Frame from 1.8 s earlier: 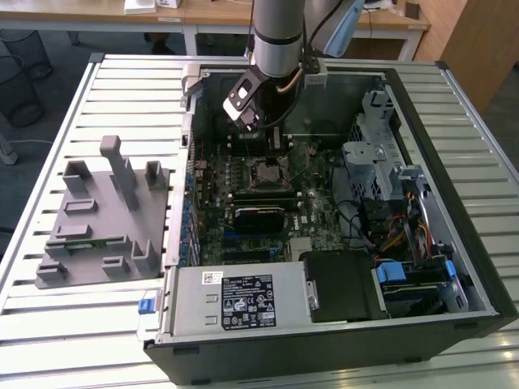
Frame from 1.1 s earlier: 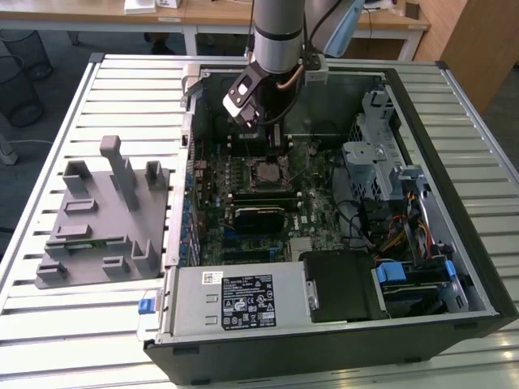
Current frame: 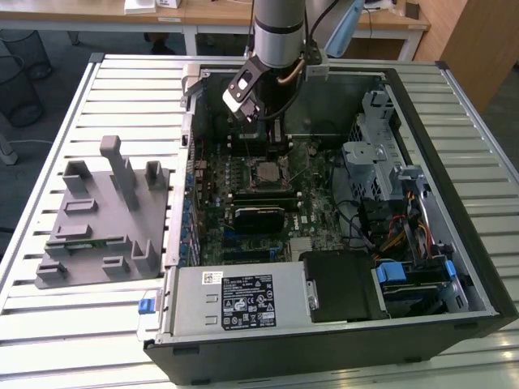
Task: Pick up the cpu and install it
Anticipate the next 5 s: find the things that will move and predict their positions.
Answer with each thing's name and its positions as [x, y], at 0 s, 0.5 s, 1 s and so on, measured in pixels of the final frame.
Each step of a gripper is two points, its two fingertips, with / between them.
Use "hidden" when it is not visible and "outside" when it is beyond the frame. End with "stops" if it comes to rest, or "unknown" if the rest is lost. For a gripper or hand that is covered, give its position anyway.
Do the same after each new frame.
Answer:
gripper: [263, 181]/[263, 180] [263, 180]/[263, 180] [263, 179]/[263, 179] [263, 177]/[263, 176] [264, 173]/[263, 173] [264, 169]/[264, 169] [264, 170]/[264, 170] [264, 171]/[264, 171] [271, 171]/[271, 171] [277, 171]/[277, 171] [280, 171]/[280, 171]

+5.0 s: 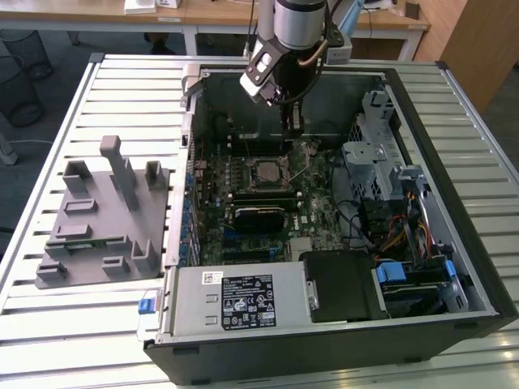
gripper: [280, 171]/[280, 171] [282, 171]/[282, 171] [285, 171]/[285, 171] [290, 171]/[290, 171] [296, 171]/[296, 171] [300, 171]/[300, 171] [302, 171]/[302, 171] [306, 170]/[305, 170] [308, 169]/[308, 169] [311, 169]/[311, 168] [313, 169]/[313, 169]

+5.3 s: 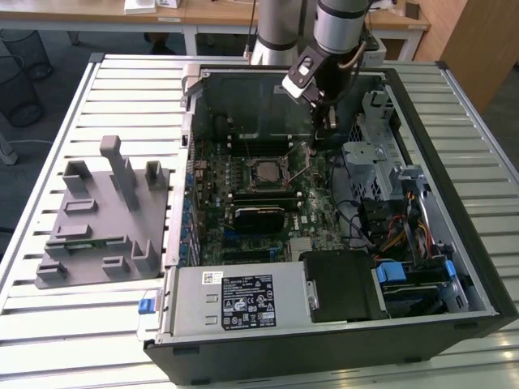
gripper: [315, 170]/[315, 169] [316, 172]/[316, 171] [315, 174]/[315, 174] [312, 175]/[312, 175] [305, 175]/[305, 175] [303, 176]/[303, 175] [302, 176]/[302, 176] [301, 176]/[301, 176] [299, 176]/[299, 176] [296, 177]/[296, 176] [295, 177]/[294, 177]

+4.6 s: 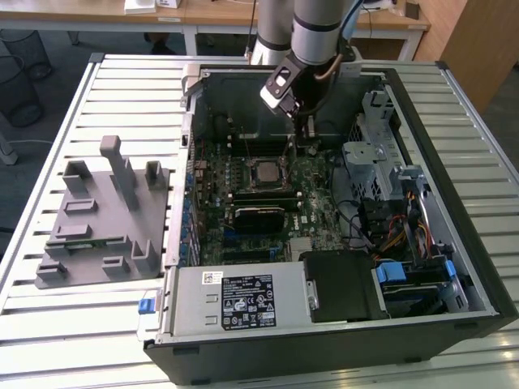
metal CPU socket retention frame: [289, 157] [288, 157] [287, 156] [286, 156] [285, 156] [284, 156] [282, 157] [280, 158] [278, 158] [275, 159] [272, 162]
gripper: [296, 177]/[296, 176] [294, 177]/[294, 177] [292, 177]/[292, 177] [290, 177]/[290, 177] [288, 177]/[288, 177] [286, 177]/[286, 177] [284, 178]/[284, 178] [279, 179]/[279, 179] [270, 180]/[270, 180] [267, 180]/[267, 180] [260, 181]/[260, 181]

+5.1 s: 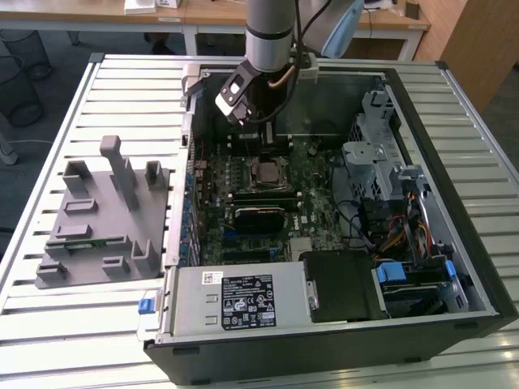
gripper: [258, 181]/[258, 181] [252, 183]/[252, 183] [248, 186]/[248, 186] [247, 188]/[247, 188] [247, 190]/[247, 190] [247, 191]/[247, 190] [250, 190]/[250, 190] [253, 190]/[253, 190] stops

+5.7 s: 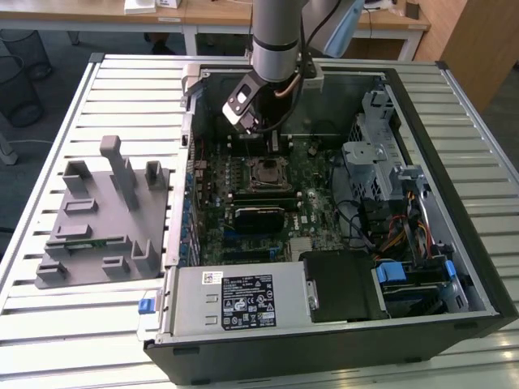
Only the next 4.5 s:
gripper: [258, 187]/[258, 187] [263, 187]/[263, 187] [265, 187]/[265, 187] [265, 186]/[265, 186] [266, 183]/[266, 183] [266, 178]/[266, 178] [267, 173]/[267, 173] [267, 168]/[267, 168] [268, 164]/[268, 163] [268, 161]/[268, 161]

